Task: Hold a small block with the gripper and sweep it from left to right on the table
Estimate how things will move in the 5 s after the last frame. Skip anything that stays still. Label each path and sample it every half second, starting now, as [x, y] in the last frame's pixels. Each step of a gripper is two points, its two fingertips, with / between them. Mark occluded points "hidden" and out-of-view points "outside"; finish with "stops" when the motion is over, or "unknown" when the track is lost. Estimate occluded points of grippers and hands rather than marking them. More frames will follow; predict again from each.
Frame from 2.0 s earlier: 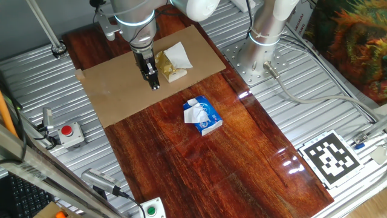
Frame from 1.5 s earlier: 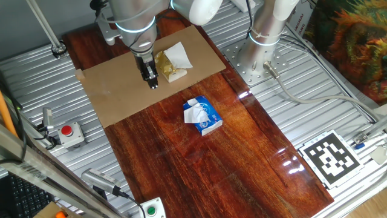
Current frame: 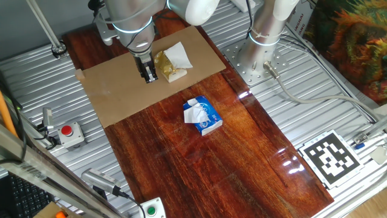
gripper: [148, 82]/[156, 80] [147, 81]/[155, 78] [146, 80]/[153, 77] [141, 76]/[149, 73] [130, 69]/[138, 66] [119, 65]/[127, 62] [111, 65]/[118, 62] [108, 69]/[115, 66] [100, 71]/[108, 68] stops

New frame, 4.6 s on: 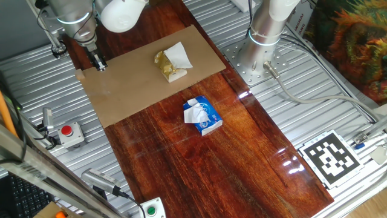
gripper: [99, 71]/[106, 68] [99, 71]/[106, 68] [99, 71]/[106, 68] [99, 71]/[106, 68] [97, 71]/[105, 68] [96, 71]/[105, 69] [95, 71]/[104, 69] [94, 70]/[103, 68] [92, 71]/[101, 69] [83, 74]/[92, 72] [77, 71]/[86, 69]

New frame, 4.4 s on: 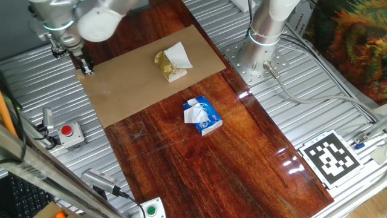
gripper: [85, 75]/[93, 73] [78, 72]/[87, 70] [71, 69]/[80, 67] [66, 70]/[75, 67] [66, 70]/[75, 68] [66, 72]/[75, 70] [67, 75]/[76, 72] [70, 77]/[77, 74] [71, 78]/[78, 74] [73, 78]/[80, 75] [74, 78]/[81, 75]

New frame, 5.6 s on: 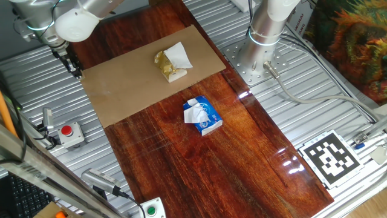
small wooden block: [80, 75] [80, 75] [80, 75] [80, 75] [83, 75] [85, 74] [87, 74] [90, 73] stops
gripper: [76, 78]/[83, 75] [76, 78]/[83, 75] [76, 78]/[82, 74] [76, 78]/[82, 74] [78, 77]/[85, 74] [80, 77]/[87, 74] [83, 77]/[90, 74] [86, 76]/[93, 73] stops

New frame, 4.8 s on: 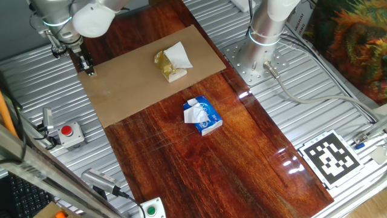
small wooden block: [92, 72] [93, 71] [96, 70] [98, 70] [99, 69] stops
gripper: [88, 75]/[95, 73] [89, 74]/[96, 72] [93, 73]/[99, 71] [94, 73]/[101, 70] [96, 72]/[102, 70] stops

